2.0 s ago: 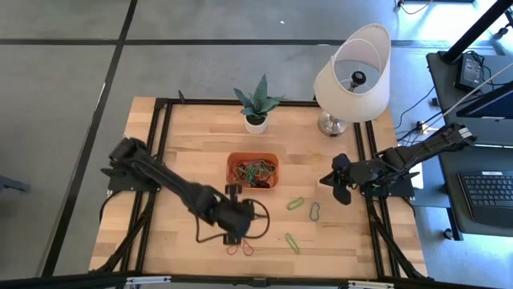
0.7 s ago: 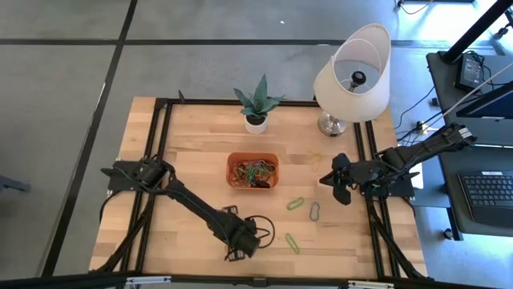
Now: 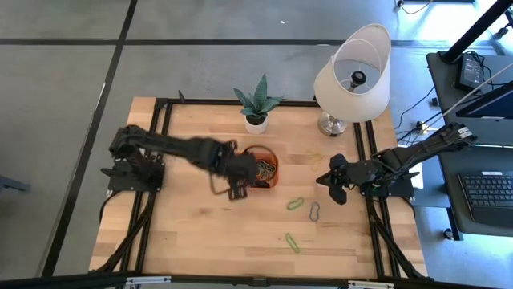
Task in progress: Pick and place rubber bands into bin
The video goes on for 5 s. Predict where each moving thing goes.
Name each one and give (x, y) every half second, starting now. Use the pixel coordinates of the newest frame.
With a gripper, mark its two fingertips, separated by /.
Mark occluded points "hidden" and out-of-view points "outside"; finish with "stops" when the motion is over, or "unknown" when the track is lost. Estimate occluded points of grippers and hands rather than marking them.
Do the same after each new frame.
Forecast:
robot's left gripper: (242, 174)/(242, 174) (248, 163)/(248, 164) (247, 160)/(248, 164) (250, 169)/(250, 171) (238, 199)/(238, 199) (223, 196)/(223, 196) (209, 172)/(209, 172) (208, 161)/(208, 161) (208, 160)/(208, 160) (207, 158)/(207, 158) (204, 162)/(204, 162)
robot's right gripper: (317, 183)/(317, 182) (311, 181)/(311, 180) (309, 178)/(309, 178) (308, 178)/(309, 177) (305, 175)/(306, 174) (298, 182)/(298, 181) (297, 201)/(296, 196) (295, 205)/(294, 199) (293, 199)/(293, 198) (257, 166)/(257, 166) (249, 165)/(249, 165)

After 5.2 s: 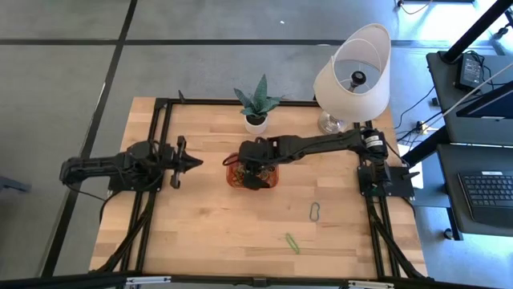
robot's right gripper: (245, 167)/(245, 167) (245, 165)/(245, 165) (245, 163)/(248, 158) (254, 169)/(256, 160) (260, 171)/(260, 164) (261, 176)/(261, 171) (304, 159)/(304, 159) (321, 158)/(326, 154) (316, 157)/(326, 151) (318, 158)/(319, 158) (316, 157)/(316, 157)

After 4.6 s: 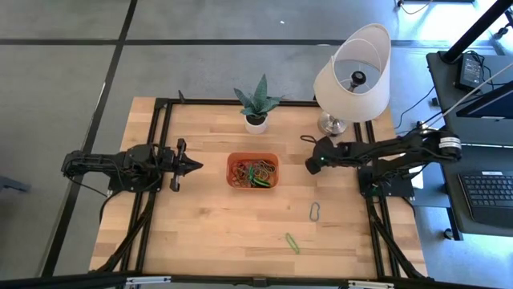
robot's right gripper: (317, 159)/(318, 159) (314, 153)/(314, 152) (277, 145)/(277, 145) (250, 164)/(250, 164) (251, 174)/(251, 174) (247, 174)/(250, 170) (259, 167)/(264, 159) (294, 177)/(300, 169) (317, 207)/(323, 202) (319, 210)/(323, 207) (319, 209)/(319, 209)

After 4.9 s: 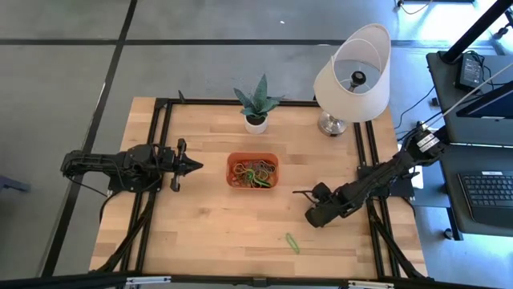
robot's right gripper: (319, 209)/(319, 209) (310, 201)/(310, 201) (274, 179)/(274, 179) (244, 171)/(244, 171) (247, 179)/(248, 178) (244, 172)/(249, 168) (254, 186)/(258, 180) (278, 228)/(282, 221) (287, 246)/(291, 240) (295, 247)/(299, 242) (288, 243)/(288, 243)

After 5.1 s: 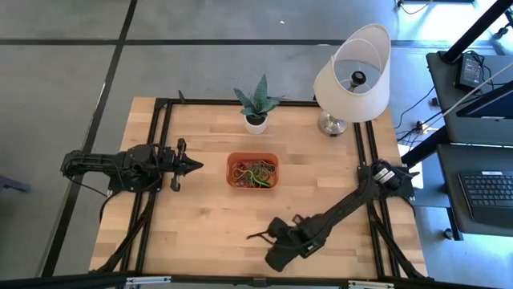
green rubber band: hidden (287, 245) hidden hidden hidden hidden hidden hidden (256, 169) stops
robot's right gripper: (281, 244)/(281, 244) (273, 224)/(273, 224) (281, 242)/(287, 236) (283, 245)/(287, 241) (264, 212)/(264, 212) (244, 172)/(244, 172) (251, 173)/(253, 170) (256, 174)/(259, 166) (270, 190)/(271, 182) (308, 187)/(307, 181) (313, 182)/(313, 181)

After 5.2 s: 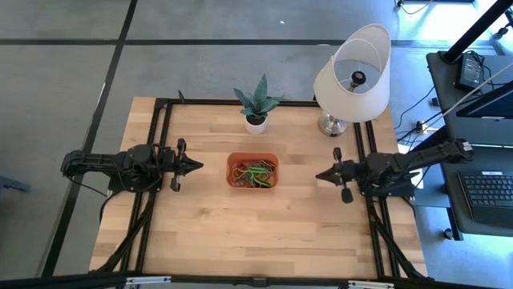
robot's right gripper: (316, 178)/(316, 178) (320, 172)/(320, 172) (324, 161)/(324, 161) (322, 169)/(322, 167) stops

